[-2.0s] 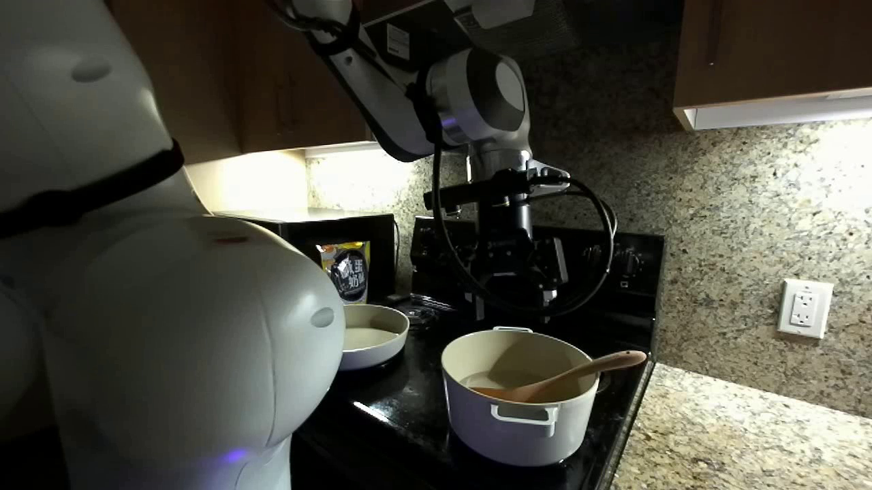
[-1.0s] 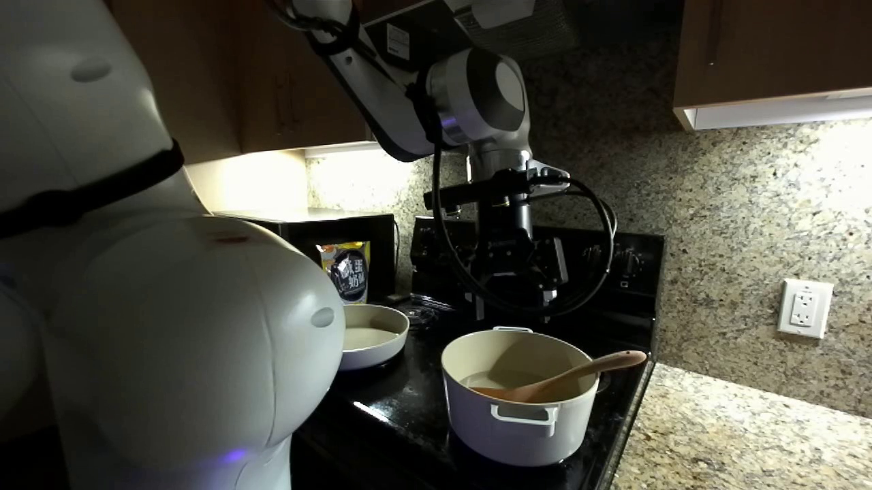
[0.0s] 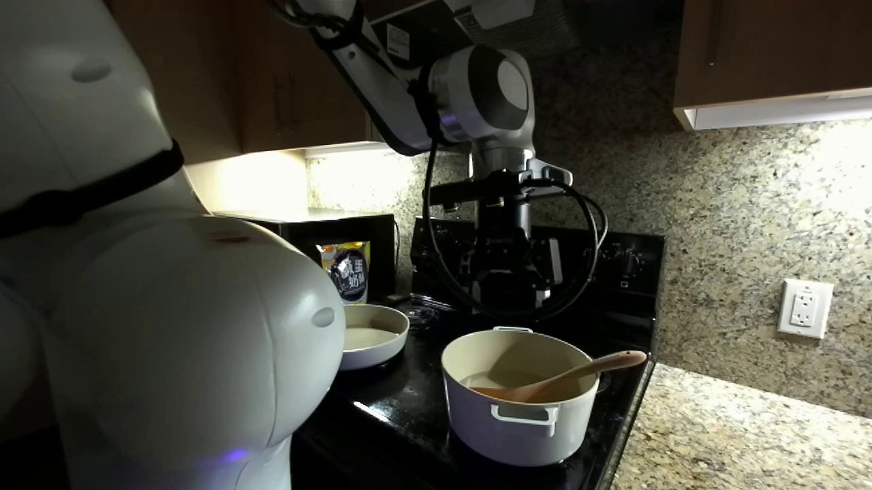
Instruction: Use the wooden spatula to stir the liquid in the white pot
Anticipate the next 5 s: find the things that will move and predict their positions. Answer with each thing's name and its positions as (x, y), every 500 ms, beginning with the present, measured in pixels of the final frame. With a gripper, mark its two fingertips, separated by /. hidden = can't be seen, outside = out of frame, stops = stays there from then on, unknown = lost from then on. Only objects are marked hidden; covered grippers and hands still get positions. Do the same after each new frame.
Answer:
gripper: (536, 319)/(479, 314) (554, 321)/(506, 297) (556, 300)/(522, 265) (537, 286)/(515, 252) (558, 293)/(549, 260) (601, 331)/(593, 295) (595, 357)/(586, 322) (610, 377)/(606, 341) (609, 370)/(608, 349) (608, 367)/(607, 356) (615, 364)/(613, 353)

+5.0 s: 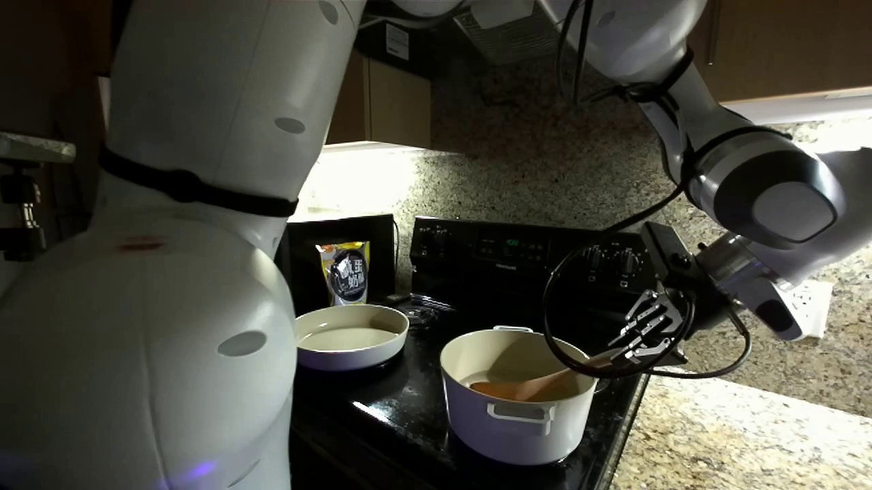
wooden spatula: (553, 377) (562, 370) (546, 353) (532, 347) (550, 346) (562, 351) (546, 350) (538, 345) (557, 341) (546, 340) (535, 340)
gripper: (615, 364)/(613, 353) (624, 339)/(622, 326) (581, 300)/(579, 291) (558, 294)/(556, 287) (589, 300)/(590, 292) (608, 311)/(610, 304) (590, 319)/(593, 312) (570, 304)/(572, 297) (612, 301)/(614, 295) (627, 313)/(629, 307) (575, 298)/(575, 293)

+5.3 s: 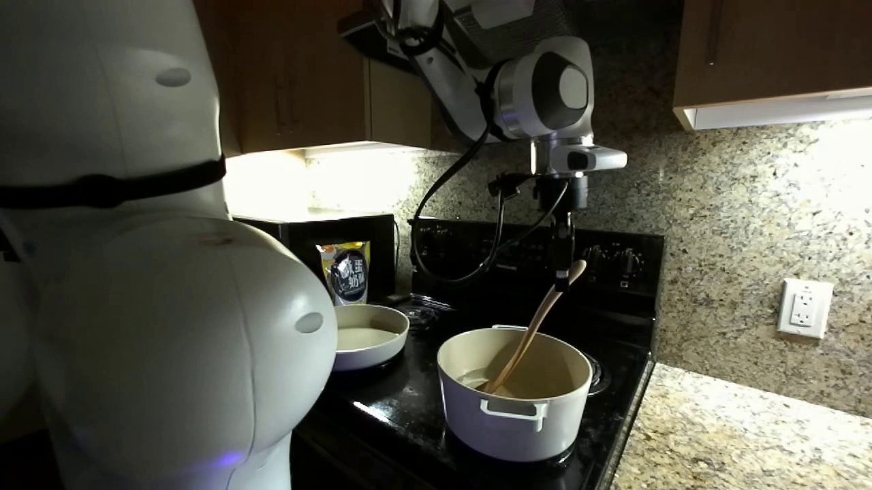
wooden spatula: (527, 339) (553, 341) (553, 348) (523, 343) (544, 347) (562, 350) (545, 349) (538, 347) (572, 352) (576, 353) (530, 343)
gripper: (564, 291)/(564, 286) (594, 291)/(594, 286) (599, 304)/(599, 299) (561, 307)/(562, 302) (582, 292)/(582, 287) (607, 308)/(608, 303) (585, 320)/(587, 315) (580, 309)/(580, 304) (628, 310)/(627, 305) (625, 320)/(625, 316) (576, 304)/(575, 301)

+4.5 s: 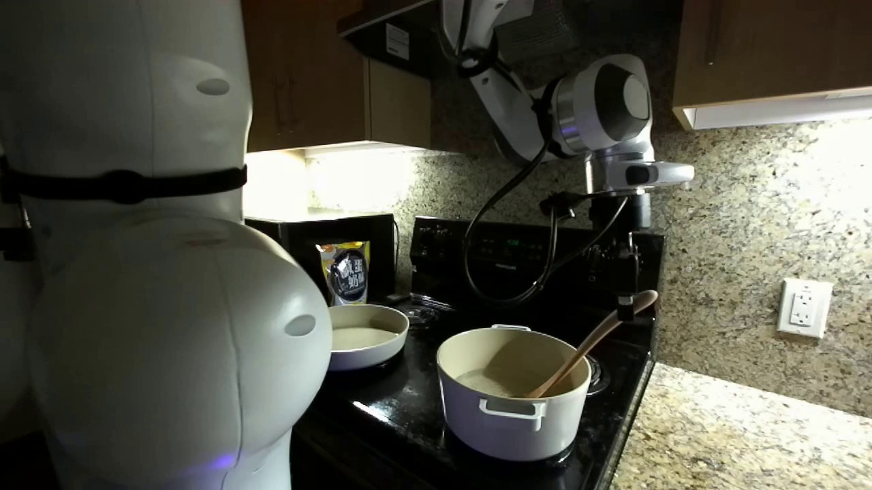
wooden spatula: (579, 354) (533, 344) (561, 341) (575, 346) (565, 343) (551, 332) (567, 327) (547, 320) (524, 320) (517, 328) (525, 330)
gripper: (630, 321)/(629, 316) (576, 305)/(575, 302) (605, 286)/(603, 283) (639, 299)/(637, 296) (593, 301)/(595, 297) (588, 279)/(591, 275) (606, 268)/(611, 263) (572, 262)/(576, 257) (538, 250)/(541, 244) (533, 269)/(538, 264) (556, 268)/(560, 264)

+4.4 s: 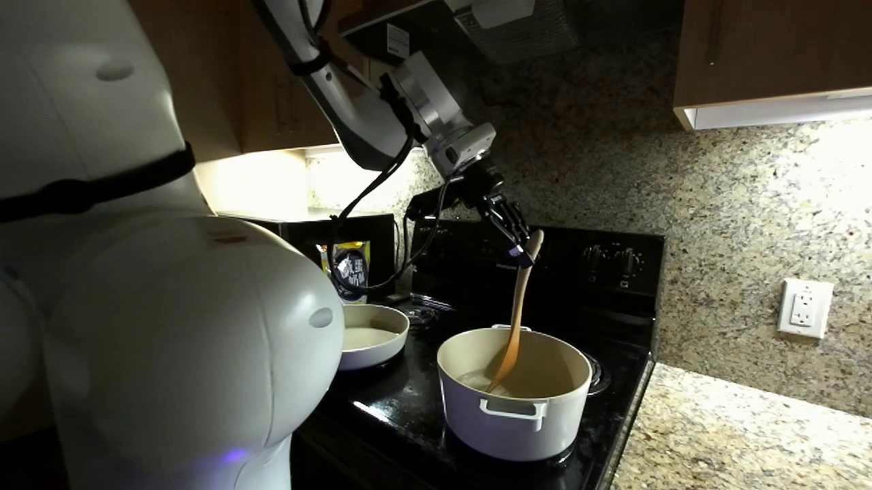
wooden spatula: (515, 328) (523, 329) (532, 331) (531, 331) (524, 328) (551, 331) (555, 334) (541, 334) (534, 333) (548, 335) (548, 341)
gripper: (532, 265)/(537, 260) (549, 269)/(554, 265) (580, 270)/(585, 266) (558, 273)/(562, 271) (553, 269)/(556, 267) (589, 268)/(593, 266) (592, 274)/(598, 272) (562, 274)/(567, 272) (564, 278)/(569, 276) (592, 283)/(597, 280) (594, 298)/(602, 295)

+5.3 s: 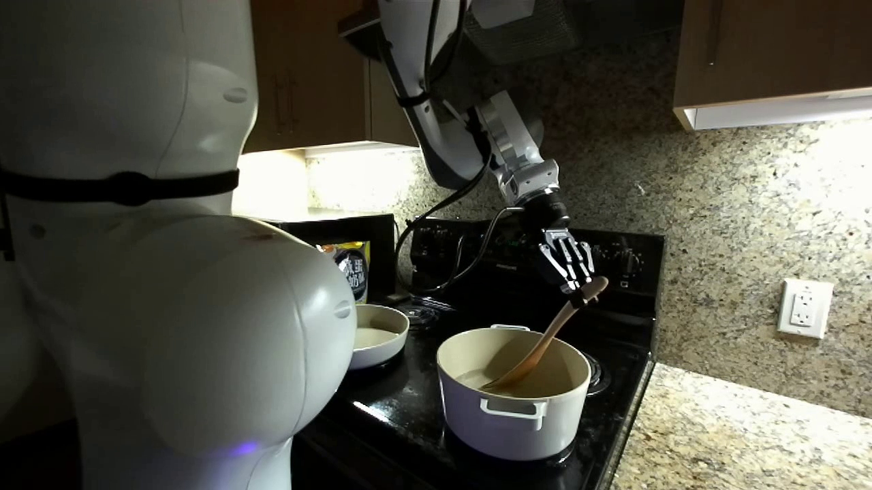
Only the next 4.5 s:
wooden spatula: (541, 346) (527, 343) (540, 348) (554, 354) (556, 355) (557, 357) (553, 364) stops
gripper: (585, 305)/(594, 303) (570, 304)/(579, 302) (584, 301)/(593, 298) (608, 316)/(617, 313) (607, 336)/(614, 333) (626, 358)/(630, 352) (624, 364)/(630, 350) (601, 347)/(608, 322) (534, 328)/(537, 306) (532, 296)/(522, 276)

